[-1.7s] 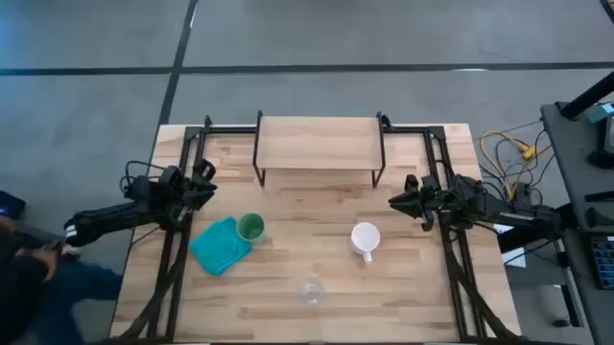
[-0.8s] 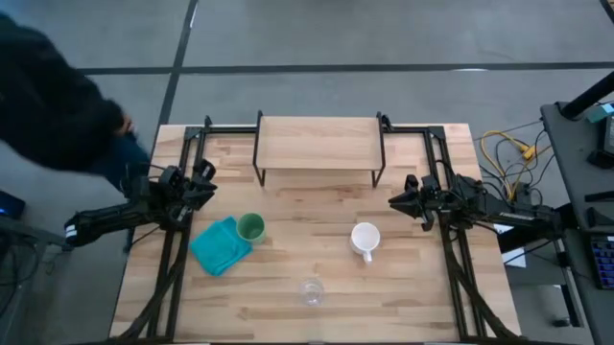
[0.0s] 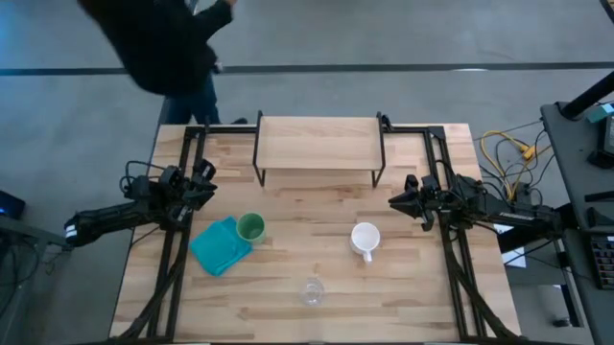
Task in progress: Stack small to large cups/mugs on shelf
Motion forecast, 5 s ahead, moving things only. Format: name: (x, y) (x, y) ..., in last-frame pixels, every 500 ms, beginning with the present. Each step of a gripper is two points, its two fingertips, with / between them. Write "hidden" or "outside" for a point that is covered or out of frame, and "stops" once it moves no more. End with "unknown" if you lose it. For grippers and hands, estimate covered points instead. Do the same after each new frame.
robot's left gripper: (218, 189)/(216, 193) (218, 189)/(216, 193) (218, 189)/(216, 193) (217, 189)/(215, 193) (171, 184)/(169, 189) (189, 175)/(187, 179) (199, 173)/(197, 177) stops
robot's right gripper: (389, 205)/(388, 201) (389, 205)/(388, 201) (395, 205)/(392, 202) (402, 187)/(401, 184) (374, 176)/(373, 172) (346, 186)/(346, 182) (332, 215)/(332, 210) (326, 227)/(325, 223) (325, 255)/(325, 251) (315, 275)/(313, 270) (308, 279)/(306, 275)

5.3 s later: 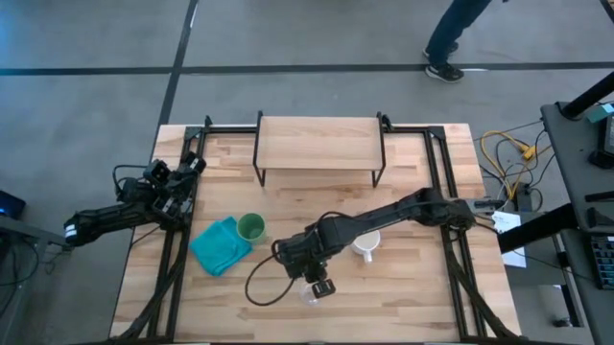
clear plastic cup: (312, 292) (312, 292) (312, 292) (312, 292) (309, 279) (301, 230) (293, 188) (286, 155) (280, 141) (277, 136) (281, 130)
robot's left gripper: (199, 174)/(197, 178) (199, 174)/(197, 178) (199, 174)/(197, 178) (199, 174)/(197, 178) (199, 174)/(197, 178) (199, 173)/(197, 178) (200, 165)/(198, 168) (205, 165)/(204, 169) (206, 165)/(205, 169) (211, 165)/(209, 169) (222, 164)/(221, 168)
robot's right gripper: (307, 280)/(305, 275) (308, 281)/(306, 277) (308, 283)/(306, 278) (307, 278)/(306, 275) (302, 275)/(302, 275) (297, 225)/(297, 225) (296, 177)/(296, 177) (285, 146)/(285, 146) (286, 128)/(286, 128) (282, 122)/(282, 122) (288, 116)/(288, 116)

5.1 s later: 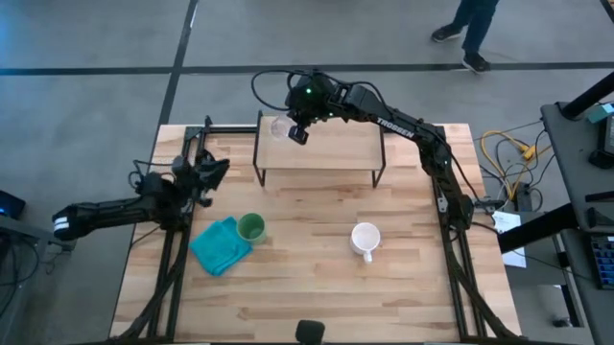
clear plastic cup: (282, 128) (281, 133) (282, 135) (284, 136) (286, 137) (287, 139) (288, 141) (288, 142) (288, 142) (292, 144) (294, 145)
robot's left gripper: (230, 163)/(230, 166) (241, 140)/(243, 143) (253, 117)/(256, 120) (271, 132)/(273, 135) (278, 140)/(280, 143) (280, 144)/(282, 147) (279, 145)/(281, 147) (279, 146)/(281, 148) (279, 147)/(281, 150) (274, 144)/(276, 147) (269, 138)/(271, 141)
robot's right gripper: (288, 116)/(288, 116) (286, 118)/(286, 118) (289, 122)/(289, 122) (290, 122)/(290, 122) (291, 123)/(291, 123) (290, 130)/(290, 130) (288, 131)/(289, 129) (288, 132)/(289, 129) (289, 131)/(290, 129) (294, 128)/(294, 128) (294, 130)/(295, 128)

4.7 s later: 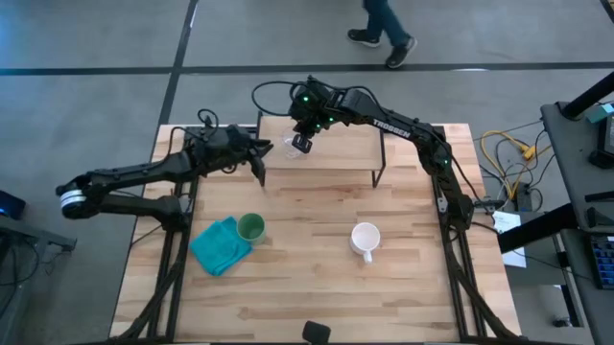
white mug: (365, 240) (365, 240) (365, 240) (365, 240) (365, 240) (365, 240) (365, 240) (364, 239) (359, 235) (347, 208) (336, 169)
robot's left gripper: (272, 140)/(273, 143) (269, 138)/(271, 141) (264, 134)/(266, 136) (255, 129)/(257, 132) (233, 124)/(235, 127) (236, 125)/(238, 128) (237, 125)/(239, 128) (234, 124)/(236, 127) (234, 124)/(236, 127) (234, 124)/(236, 127) (243, 127)/(245, 130)
robot's right gripper: (295, 129)/(295, 129) (293, 132)/(295, 127) (294, 136)/(296, 131) (329, 183)/(331, 178) (350, 219)/(352, 214) (368, 224)/(369, 220) (366, 225)/(367, 219) (364, 225)/(365, 219) (360, 222)/(360, 222) (350, 195)/(350, 195) (350, 148)/(350, 148)

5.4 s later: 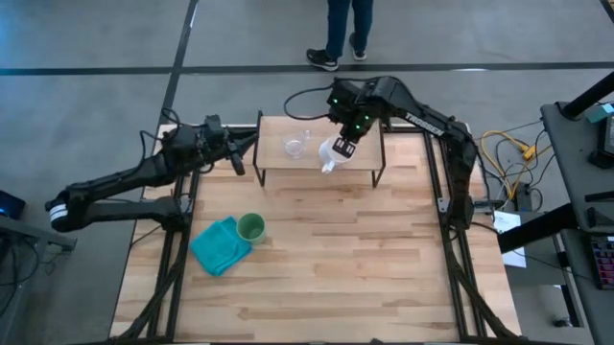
white mug: (334, 152) (325, 145) (325, 142) (324, 142) hidden hidden hidden (324, 142) stops
robot's left gripper: (255, 129)/(257, 132) (251, 126)/(253, 129) (248, 125)/(250, 129) (248, 125)/(250, 129) (248, 125)/(250, 129) (242, 124)/(244, 127) (239, 144)/(240, 148) (231, 181)/(231, 184) (233, 198)/(233, 201) (241, 213)/(242, 215) (248, 214)/(249, 216)
robot's right gripper: (346, 138)/(346, 138) (335, 131)/(336, 130) (336, 134)/(338, 130) (337, 132)/(339, 127) (330, 149)/(332, 144) (292, 183)/(291, 175) (290, 190)/(289, 182) (291, 195)/(290, 187) stops

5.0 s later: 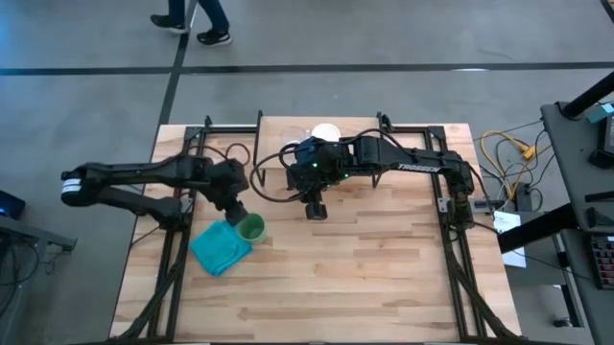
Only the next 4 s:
green cup: (251, 229) (257, 235) (260, 239) (261, 240) (265, 241) (278, 238) (289, 233) (293, 226) (296, 217)
robot's left gripper: (248, 214)/(249, 216) (251, 218)/(252, 220) (252, 220)/(253, 223) (255, 228)/(256, 231) (259, 231)/(260, 234) (273, 229)/(273, 229) (287, 219)/(287, 219) (291, 217)/(291, 217) (292, 211)/(292, 211)
robot's right gripper: (289, 198)/(288, 191) (289, 198)/(288, 191) (289, 198)/(288, 191) (294, 207)/(293, 200) (292, 219)/(289, 212) (292, 233)/(288, 226) (299, 242)/(295, 236) (306, 233)/(301, 228) (307, 225)/(303, 220)

